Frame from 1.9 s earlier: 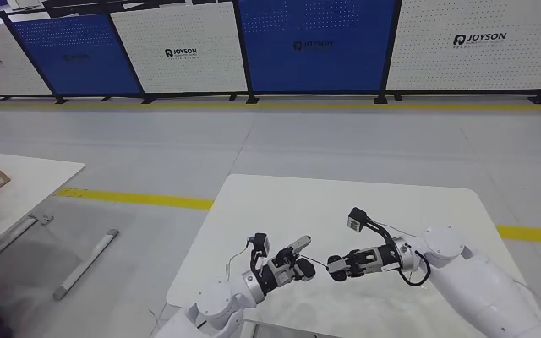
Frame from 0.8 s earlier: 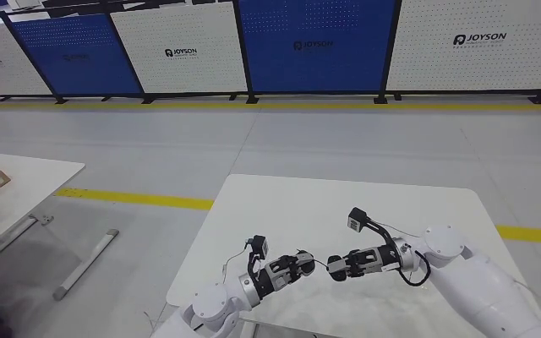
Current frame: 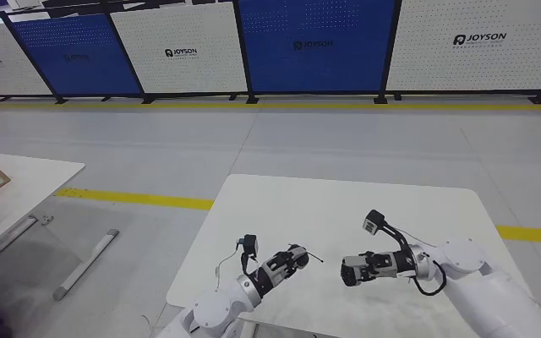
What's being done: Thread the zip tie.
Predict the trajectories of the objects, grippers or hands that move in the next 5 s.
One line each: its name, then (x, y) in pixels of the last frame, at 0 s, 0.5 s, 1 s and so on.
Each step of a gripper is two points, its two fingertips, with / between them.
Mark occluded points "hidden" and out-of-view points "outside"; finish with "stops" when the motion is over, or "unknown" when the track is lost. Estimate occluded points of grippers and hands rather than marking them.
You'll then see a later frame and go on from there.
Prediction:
black zip tie: (306, 252) (303, 245) (299, 234) (296, 231) (287, 223) (269, 215) (266, 216) (272, 227) (275, 235) (278, 232) (268, 228)
robot's left gripper: (306, 245)/(306, 245) (302, 239)/(302, 238) (298, 228)/(298, 227) (292, 223)/(292, 222) (287, 214)/(287, 214) (267, 210)/(266, 209) (263, 209)/(263, 209) (272, 222)/(272, 222) (275, 230)/(275, 229) (278, 227)/(278, 227) (262, 222)/(262, 221)

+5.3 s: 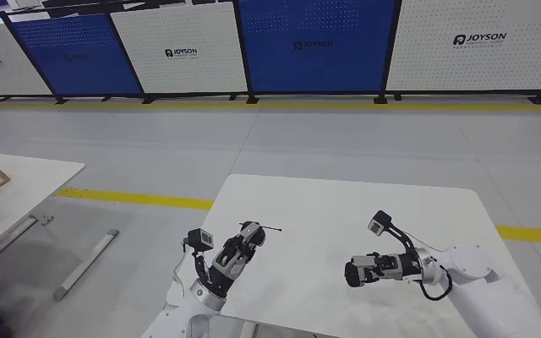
black zip tie: (260, 226) (264, 231) (268, 237) (266, 235) (262, 230) (266, 232) (276, 237) (283, 246) (287, 257) stops
robot's left gripper: (258, 219)/(258, 219) (254, 218)/(253, 218) (267, 229)/(267, 229) (268, 237)/(268, 237) (268, 226)/(268, 226) (252, 223)/(252, 222) (274, 232)/(274, 232) (281, 234)/(281, 234) (287, 250)/(287, 250) stops
robot's right gripper: (353, 259)/(345, 276) (353, 259)/(345, 276) (353, 259)/(345, 276) (353, 259)/(345, 276) (353, 259)/(345, 276) (353, 259)/(345, 276) (353, 259)/(345, 276) (353, 259)/(345, 276) (353, 259)/(345, 276) (354, 255)/(354, 269) (369, 254)/(379, 269)

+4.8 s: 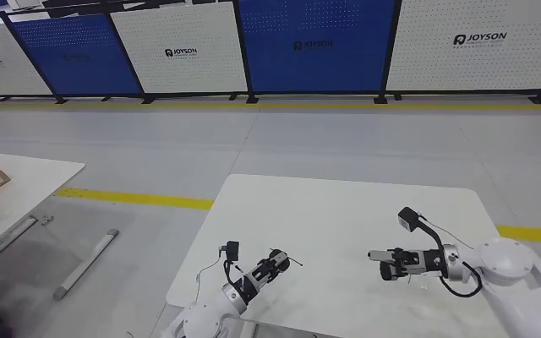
robot's right gripper: (369, 254)/(380, 270) (371, 249)/(384, 262) (391, 245)/(419, 263) (394, 244)/(431, 262) (386, 252)/(427, 265) (389, 245)/(431, 262) (391, 250)/(436, 263) (388, 250)/(431, 264) (395, 253)/(426, 264) (404, 261)/(427, 268) (402, 259)/(423, 266)

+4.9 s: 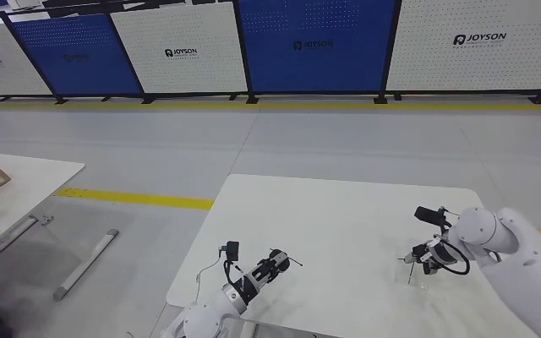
black zip tie: (413, 268) (413, 268) (413, 268) (413, 268) (413, 268) (411, 265) (413, 261) (418, 259) (414, 256) (408, 252) (408, 251)
robot's right gripper: (403, 259)/(425, 266) (401, 261)/(422, 267) (400, 263)/(419, 268) (402, 264)/(419, 269) (410, 266)/(411, 266) (410, 264)/(410, 264) (410, 261)/(410, 261) (416, 257)/(416, 257) (412, 245)/(412, 245) (404, 250)/(404, 250) (404, 250)/(404, 250)

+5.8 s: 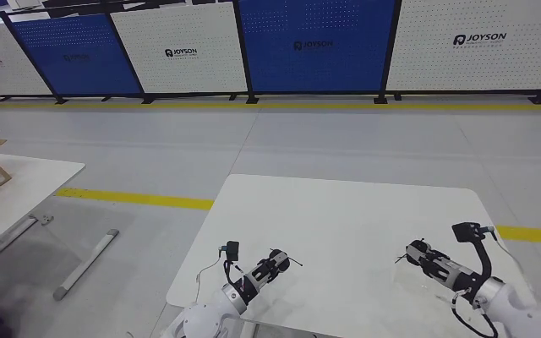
black zip tie: (287, 257) (287, 257) (288, 258) (297, 264) (299, 263) (302, 259) (304, 255) stops
black zip tie: (409, 251) (390, 244) (375, 239) (375, 239) (375, 239) (375, 239) (375, 239) (379, 240) (390, 241) (400, 242) (407, 243)
robot's left gripper: (287, 250)/(287, 250) (287, 250)/(287, 250) (287, 250)/(287, 250) (295, 253)/(295, 253) (299, 257)/(299, 257) (307, 246)/(307, 246) stops
robot's right gripper: (405, 247)/(406, 247) (386, 233)/(387, 233) (372, 235)/(372, 235) (372, 235)/(372, 235) (372, 235)/(372, 235) (372, 235)/(372, 235) (372, 235)/(372, 235) (373, 235)/(373, 235) (381, 243)/(381, 244) (393, 238)/(393, 238) (404, 237)/(404, 237)

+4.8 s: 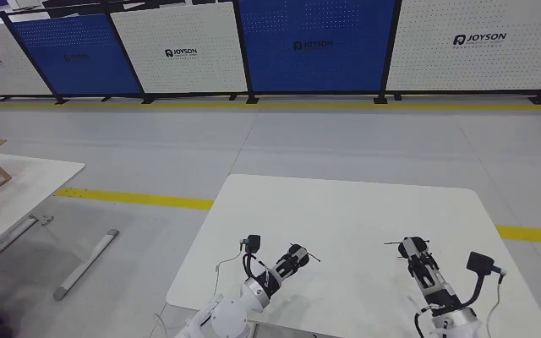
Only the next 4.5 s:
black zip tie: (407, 243) (405, 244) (397, 248) (389, 248) (381, 249) (377, 250) (378, 255) (380, 263) (373, 269) (364, 271)
robot's right gripper: (404, 237)/(404, 237) (404, 237)/(404, 237) (389, 243)/(390, 243) (389, 243)/(389, 243) (374, 245)/(374, 245) (374, 245)/(374, 245) (374, 245)/(374, 245) (377, 258)/(377, 258) (369, 263)/(370, 263) (361, 265)/(361, 265)

